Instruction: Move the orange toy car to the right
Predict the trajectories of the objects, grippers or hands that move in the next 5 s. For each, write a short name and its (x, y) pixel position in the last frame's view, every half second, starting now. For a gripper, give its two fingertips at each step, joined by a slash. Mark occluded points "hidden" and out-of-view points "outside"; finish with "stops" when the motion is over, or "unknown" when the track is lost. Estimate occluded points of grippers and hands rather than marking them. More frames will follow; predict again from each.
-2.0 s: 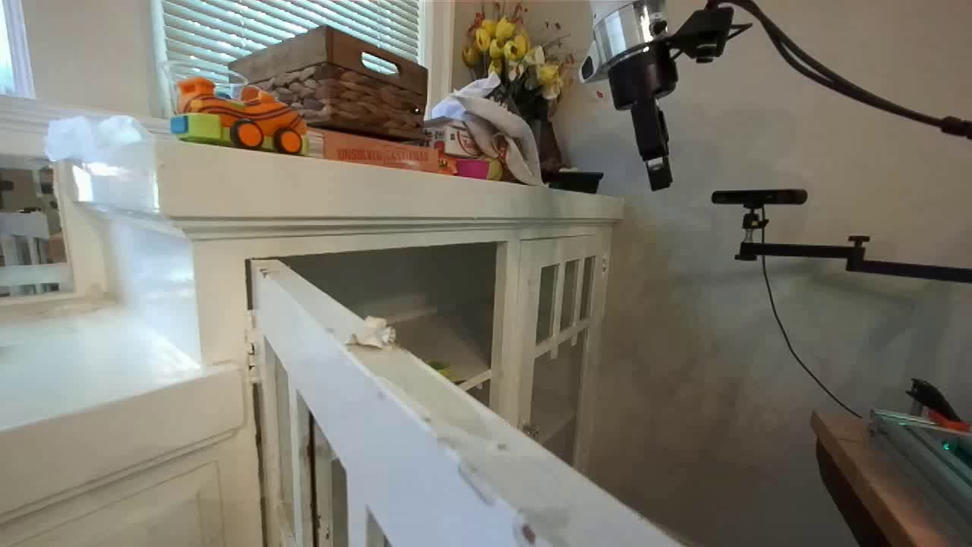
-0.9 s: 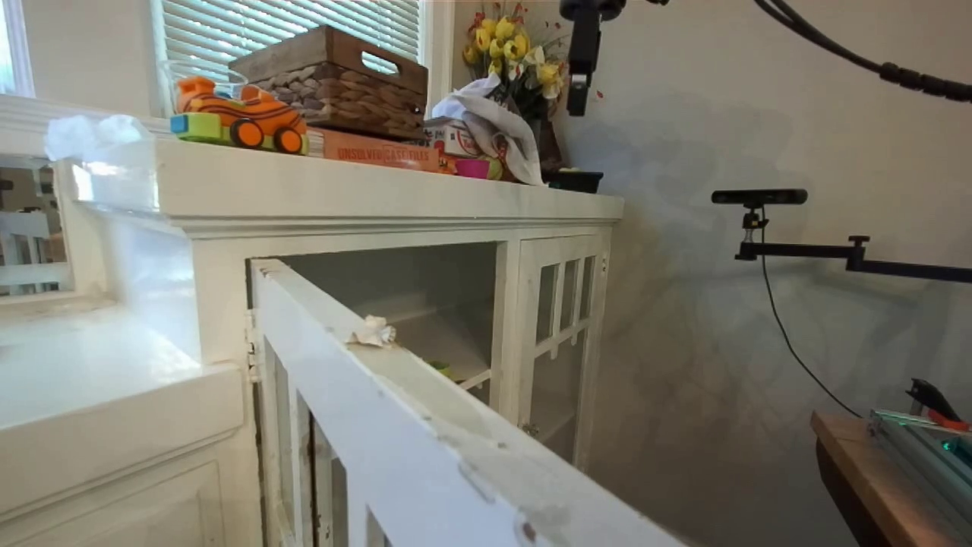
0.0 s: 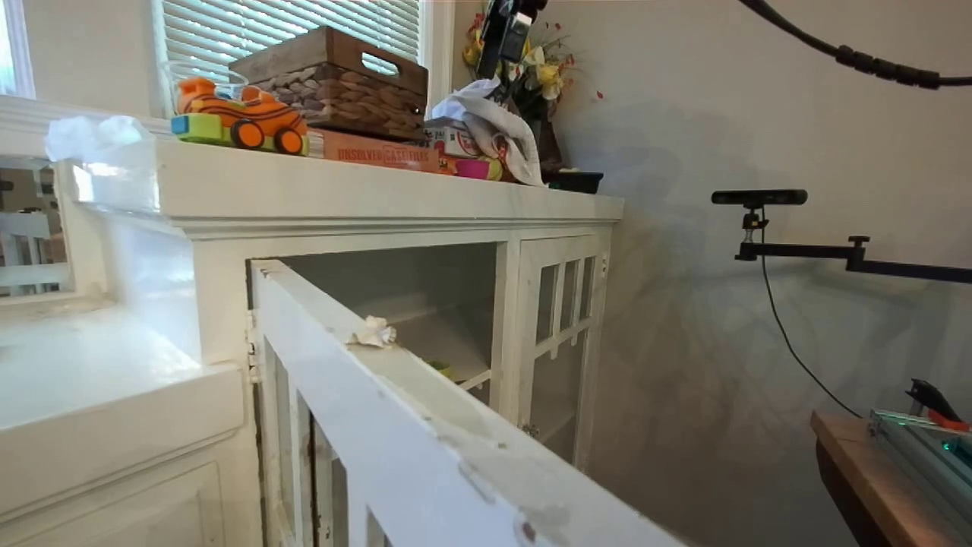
gripper: (487, 76)/(508, 61) (467, 68)/(490, 56) (433, 72)/(462, 69) (379, 56)/(412, 57) (325, 53)/(365, 57) (286, 57)/(330, 64) (277, 59)/(319, 67) (277, 58)/(319, 65) (277, 58)/(319, 65) (276, 69)/(318, 77) (263, 48)/(308, 58)

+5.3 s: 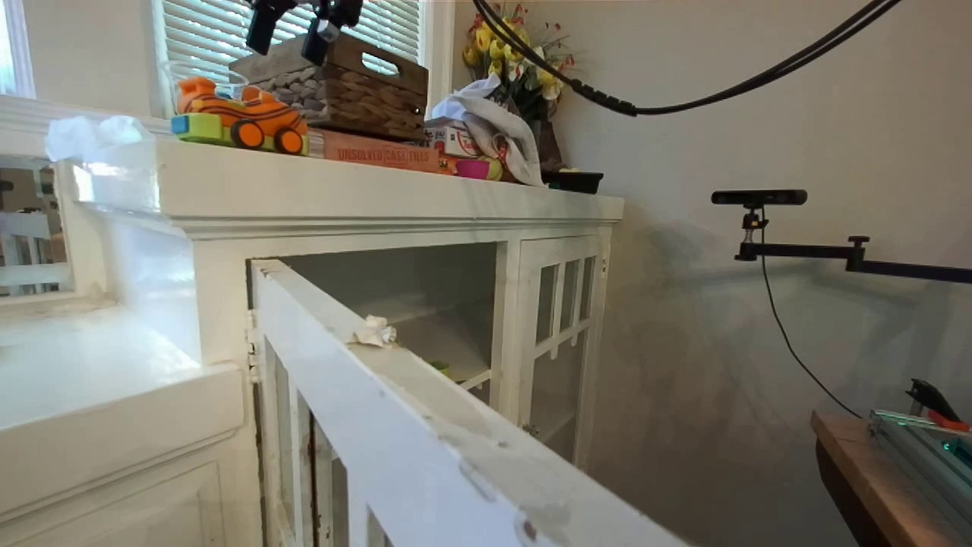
gripper: (261, 51)/(311, 62) (260, 83)/(313, 97) (256, 83)/(312, 98) (243, 79)/(303, 92) (225, 78)/(289, 93) (221, 82)/(286, 98) (220, 84)/(285, 100) (222, 78)/(283, 94) (222, 74)/(275, 87) (217, 72)/(267, 82) (217, 71)/(264, 80)

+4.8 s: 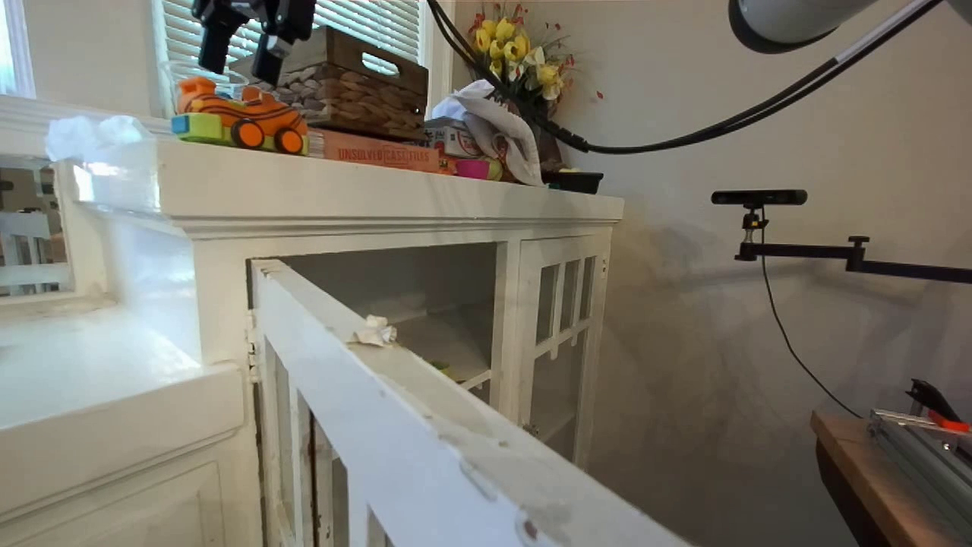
gripper: (217, 72)/(265, 81) (218, 69)/(262, 78) (225, 76)/(266, 84) (226, 85)/(265, 93) (227, 90)/(265, 99) (221, 92)/(259, 101) (220, 90)/(257, 99) (227, 92)/(263, 102) (233, 99)/(268, 109) (237, 108)/(271, 118) (237, 111)/(265, 122)

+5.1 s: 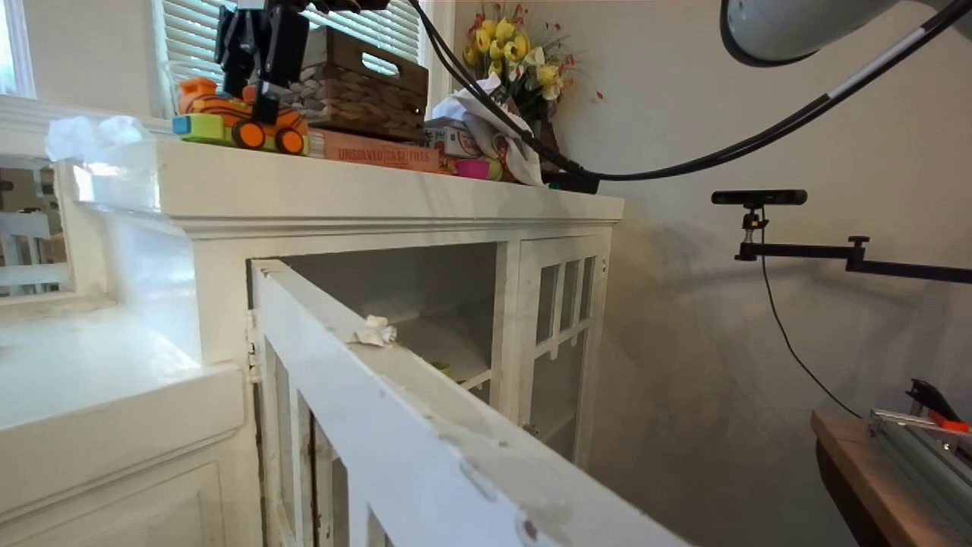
orange toy car: (241, 119) (243, 119) (248, 120) (254, 122) (259, 123) (266, 124) (269, 120) (269, 112) (274, 93) (288, 85) (298, 96)
gripper: (237, 111)/(265, 122) (239, 112)/(266, 122) (244, 113)/(271, 123) (248, 114)/(274, 124) (254, 116)/(280, 126) (262, 118)/(288, 127) (265, 119)/(290, 127) (264, 107)/(290, 116) (266, 83)/(292, 91) (279, 77)/(307, 83) (291, 90)/(320, 94)

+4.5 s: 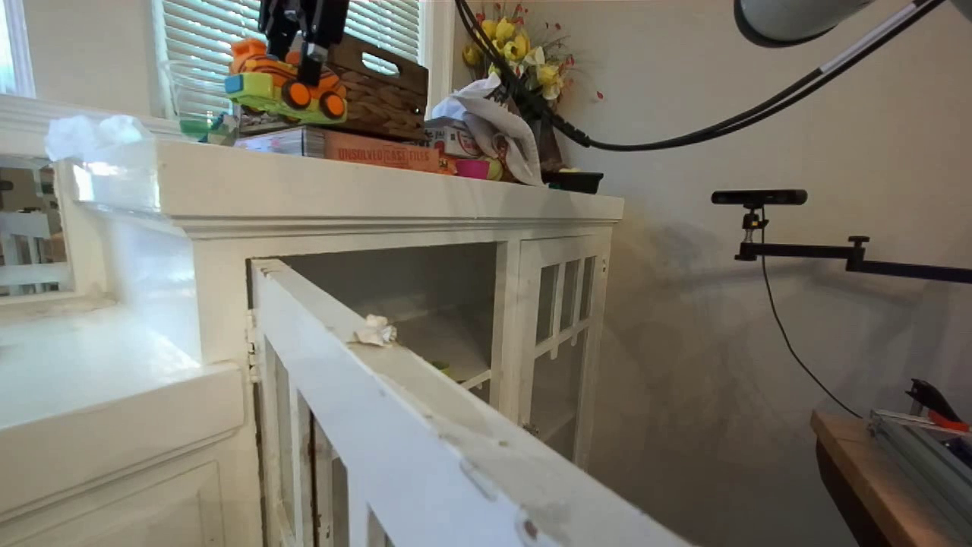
orange toy car: (289, 85) (299, 96) (304, 108) (310, 119) (316, 128) (323, 129) (326, 131) (337, 133) (353, 137) (364, 139) (372, 140)
gripper: (280, 78)/(309, 84) (291, 90)/(320, 95) (297, 96)/(326, 100) (304, 123)/(333, 126) (307, 124)/(336, 127) (315, 126)/(344, 129) (318, 127)/(345, 131) (329, 127)/(355, 135) (347, 129)/(373, 138) (357, 131)/(383, 140) (365, 132)/(390, 142)

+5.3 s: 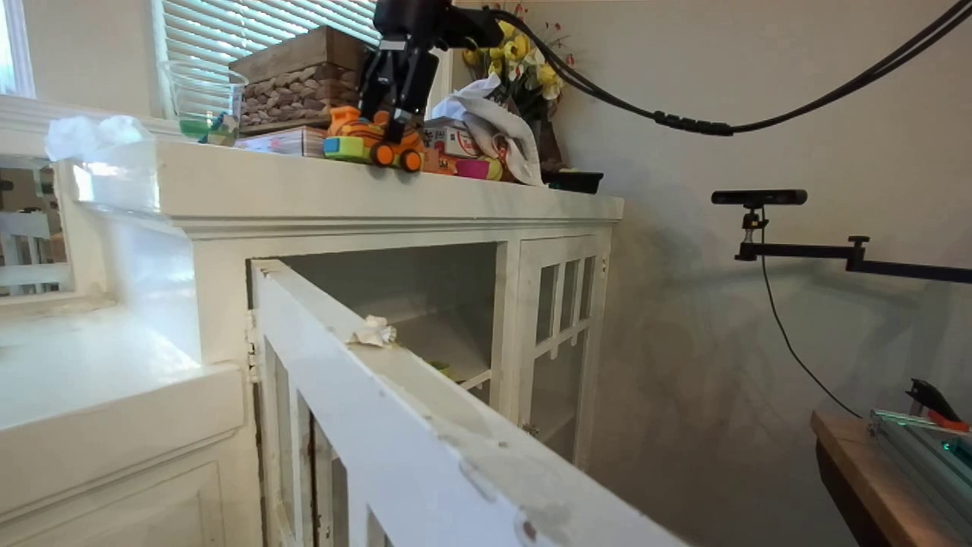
orange toy car: (374, 140) (382, 143) (384, 143) (385, 138) (376, 133) (367, 137) (370, 139) (377, 141) (385, 143) (396, 145) (401, 146)
gripper: (367, 133)/(392, 142) (375, 135)/(399, 144) (376, 135)/(400, 144) (379, 130)/(402, 138) (369, 122)/(394, 132) (355, 130)/(382, 141) (359, 131)/(386, 143) (367, 134)/(393, 144) (374, 135)/(400, 146) (385, 137)/(412, 147) (388, 138)/(416, 148)

